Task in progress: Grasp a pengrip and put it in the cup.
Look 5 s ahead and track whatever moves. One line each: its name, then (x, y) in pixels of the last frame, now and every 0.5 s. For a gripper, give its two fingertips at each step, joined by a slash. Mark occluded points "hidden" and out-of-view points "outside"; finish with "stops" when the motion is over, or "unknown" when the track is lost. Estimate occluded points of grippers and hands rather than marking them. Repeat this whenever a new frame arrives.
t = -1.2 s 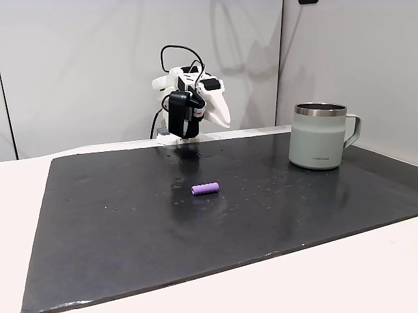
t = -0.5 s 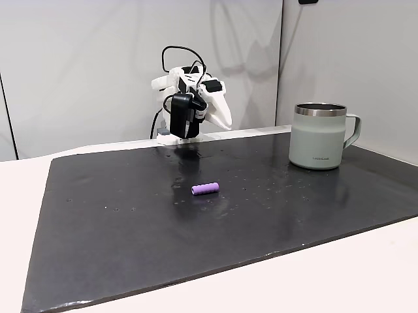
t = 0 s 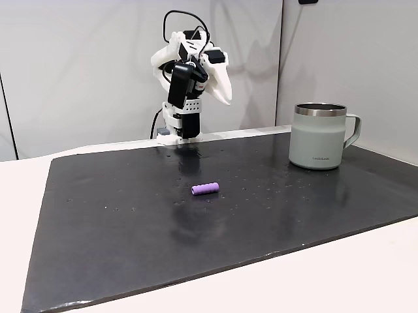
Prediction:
purple pen grip: (205, 188) (205, 188) (205, 188) (205, 188) (205, 188) (205, 188) (201, 180) (195, 157) (191, 92) (200, 55) (251, 56)
white robot gripper: (228, 105)/(230, 102) (208, 109)/(214, 99) (197, 119)/(204, 110) (199, 142)/(211, 140) (202, 169)/(216, 173) (201, 184)/(215, 191) (198, 178)/(207, 184) (195, 157)/(198, 160) (191, 91)/(195, 93) (199, 56)/(204, 55) (247, 57)/(255, 55)

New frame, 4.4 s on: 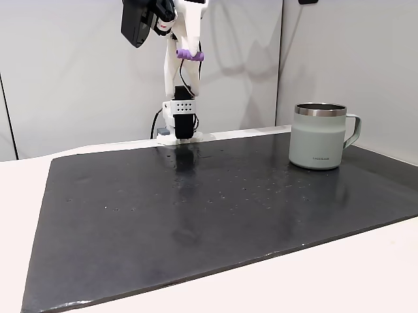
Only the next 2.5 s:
purple pen grip: (190, 55) (241, 56) (292, 56) (317, 59) (319, 67) hidden
white robot gripper: (189, 55)/(194, 55) (238, 57)/(245, 55) (286, 58)/(295, 55) (312, 61)/(321, 59) (314, 65)/(329, 55) (314, 65)/(353, 26)

